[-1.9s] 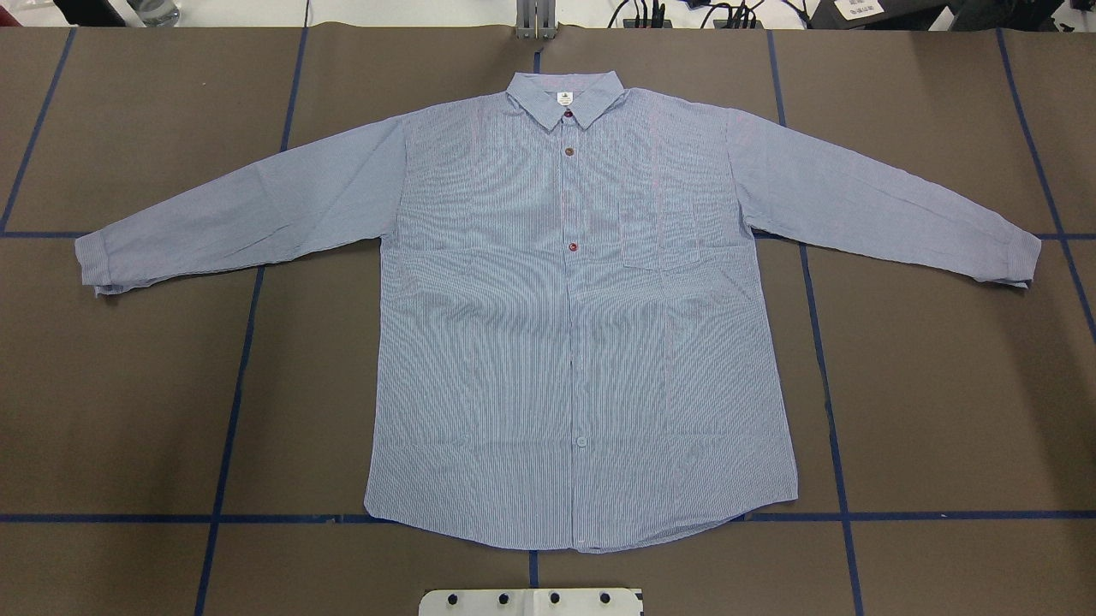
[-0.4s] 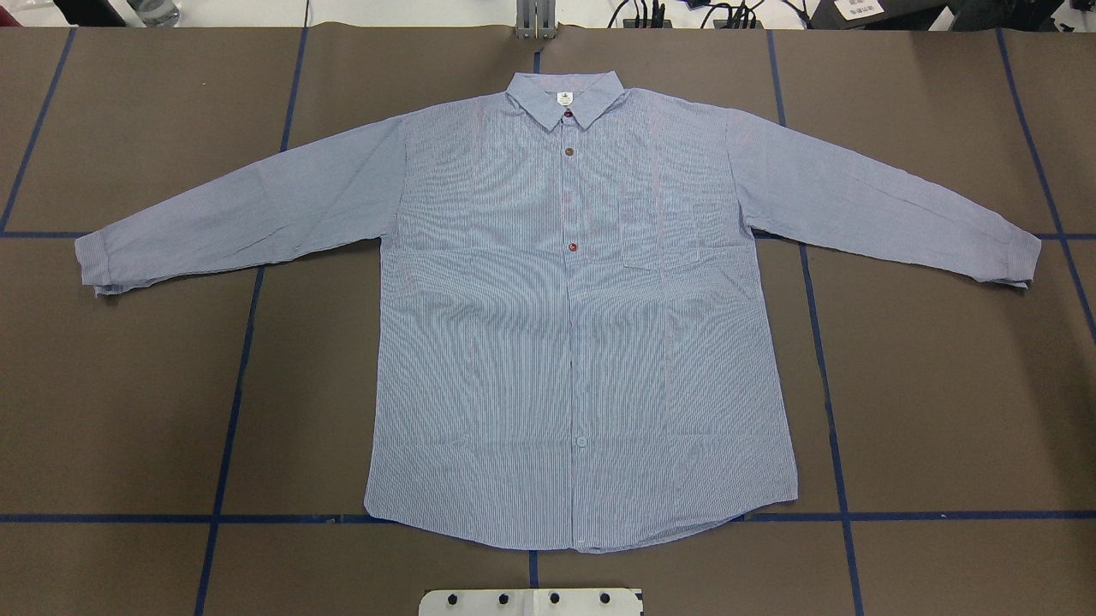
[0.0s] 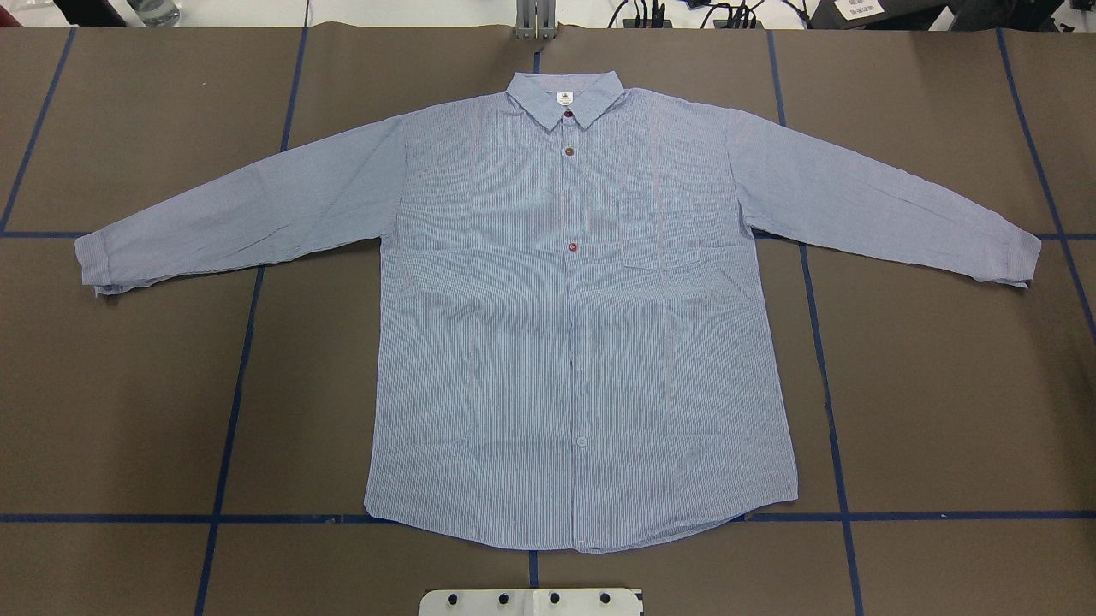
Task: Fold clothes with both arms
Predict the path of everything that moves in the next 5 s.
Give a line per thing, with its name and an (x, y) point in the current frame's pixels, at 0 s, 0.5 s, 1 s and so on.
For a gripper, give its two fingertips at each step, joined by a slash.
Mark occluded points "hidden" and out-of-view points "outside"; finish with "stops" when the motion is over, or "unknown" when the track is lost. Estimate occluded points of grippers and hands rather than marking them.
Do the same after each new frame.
robot's right gripper: outside (1060, 255)/outside (1022, 257)/(1078, 259) (1020, 265)/(1074, 266) (1013, 271)/(1059, 272) (1006, 273)/(1041, 274) (1008, 274)/(1030, 274) (1014, 276)/(1027, 276) (1017, 278)/(1029, 278) (1021, 279)/(1033, 280) (1025, 281)/(1036, 282)

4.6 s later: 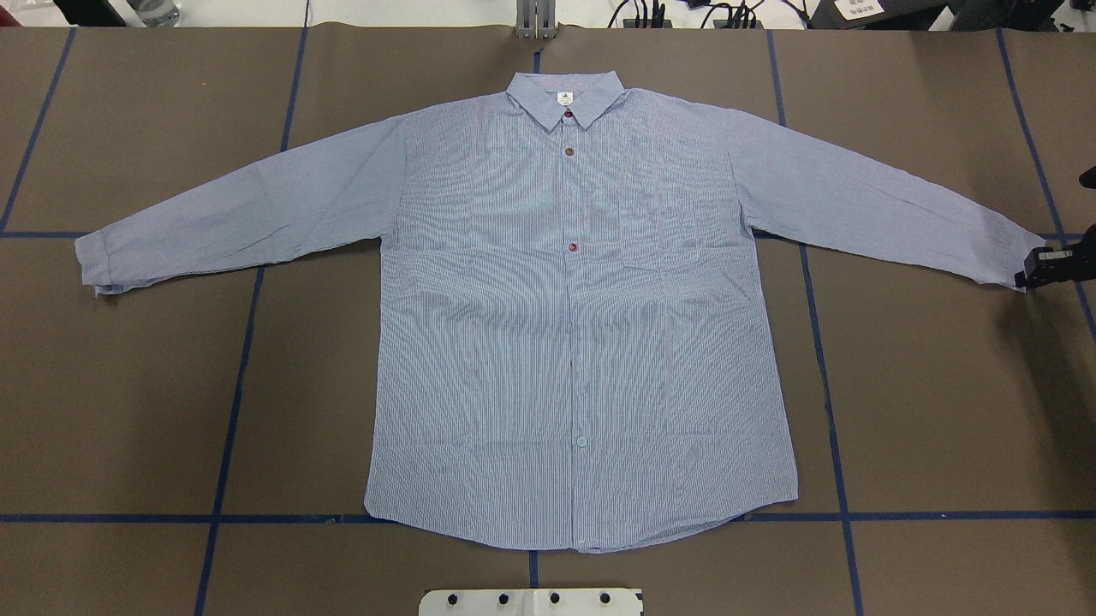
robot's right gripper: (1021, 279)/(1033, 280) (1025, 282)/(1036, 282) (1031, 282)/(1037, 283) (1034, 278)/(1034, 278) (1038, 264)/(1038, 264) (1038, 267)/(1044, 268) (1014, 268)/(1052, 271) (1014, 274)/(1041, 277) stops

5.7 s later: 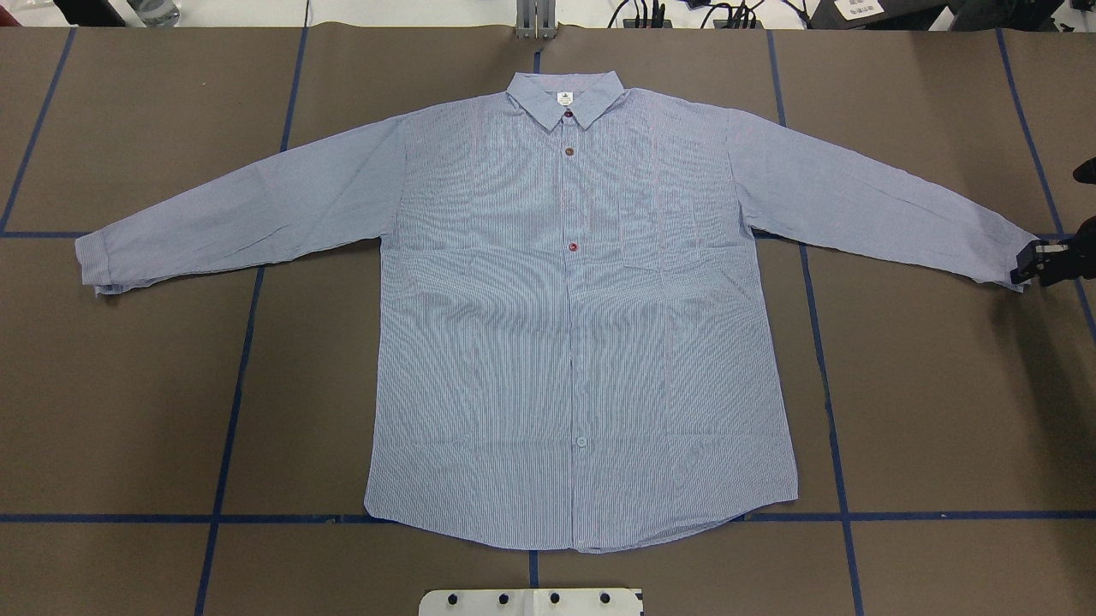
blue striped shirt: (570, 298) (570, 298) (572, 298) (572, 298) (566, 298) (547, 300) (539, 305) stops
robot's right gripper: (1016, 276)/(1044, 278) (1017, 278)/(1041, 280) (1026, 278)/(1027, 278) (1023, 253)/(1024, 253) (971, 181)/(972, 181) (771, 123)/(772, 123) (598, 105)/(598, 105) (530, 120)/(531, 120) (478, 177)/(479, 177) (453, 211)/(467, 204) (418, 226)/(472, 201)

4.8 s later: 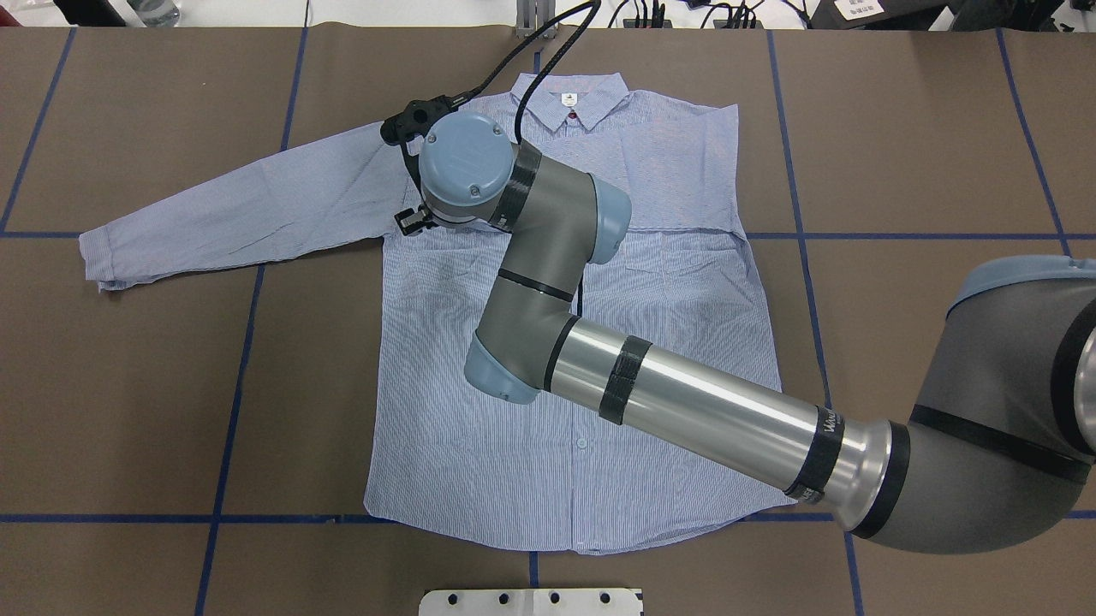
robot's left gripper: outside outside outside outside/(15, 219) (16, 273)/(74, 254) (55, 274)/(105, 257) (71, 271)/(111, 259) (79, 272)/(113, 261) (78, 270)/(108, 260) (78, 271)/(105, 262) (84, 270)/(99, 265)
robot's right gripper: (423, 225)/(468, 204) (437, 220)/(497, 195) (574, 217)/(638, 197) (699, 206)/(768, 185) (801, 204)/(869, 176) (815, 205)/(882, 179) stops

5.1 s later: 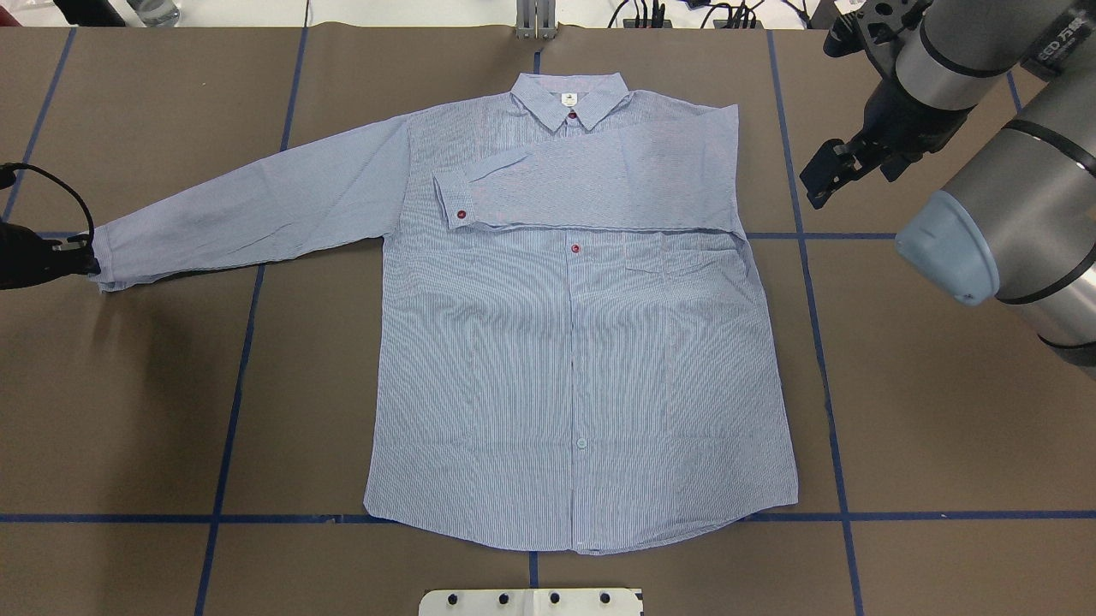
blue striped shirt: (534, 308) (536, 308) (542, 309) (561, 315) (576, 321) stops
robot's left gripper: (88, 268)/(97, 266) (104, 256)/(104, 256) (176, 190)/(176, 190) (318, 146)/(318, 146) (493, 109)/(494, 109) (547, 132)/(547, 132) (604, 216)/(604, 216) (650, 248)/(651, 248) (674, 240)/(674, 240) (668, 237)/(668, 237) (681, 274)/(714, 280)
robot's right gripper: (814, 202)/(882, 177) (817, 203)/(884, 177) (852, 216)/(921, 193) (897, 228)/(966, 206) (927, 238)/(994, 216) (930, 240)/(997, 219) (929, 240)/(997, 220) (930, 242)/(998, 221) (931, 241)/(998, 220) (929, 237)/(997, 217) (931, 231)/(998, 211)

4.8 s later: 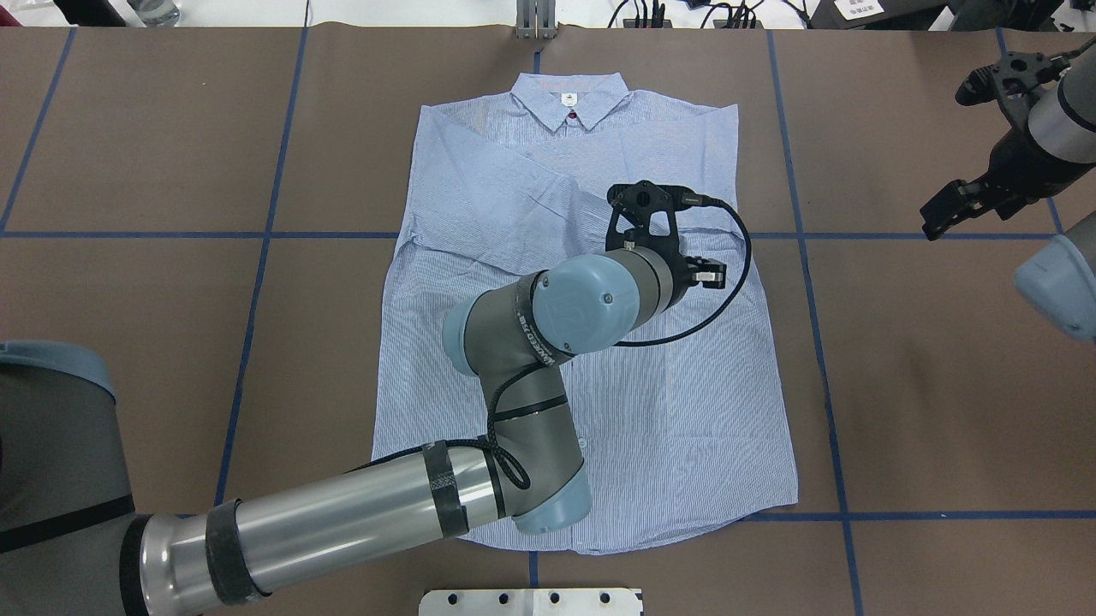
robot's left gripper: (681, 261)/(693, 263) (671, 285)/(734, 301) (642, 260)/(707, 274) (499, 232)/(562, 240) (375, 256)/(441, 267) (319, 289)/(387, 300) (304, 299)/(372, 310) stops
robot's right gripper: (930, 233)/(998, 213) (930, 228)/(997, 209) (911, 213)/(979, 197) (862, 226)/(926, 217) (813, 298)/(873, 295) (753, 387)/(815, 389) (743, 451)/(809, 455) (749, 470)/(814, 474) (757, 478)/(820, 481) (768, 489)/(810, 491) (784, 493)/(811, 495)

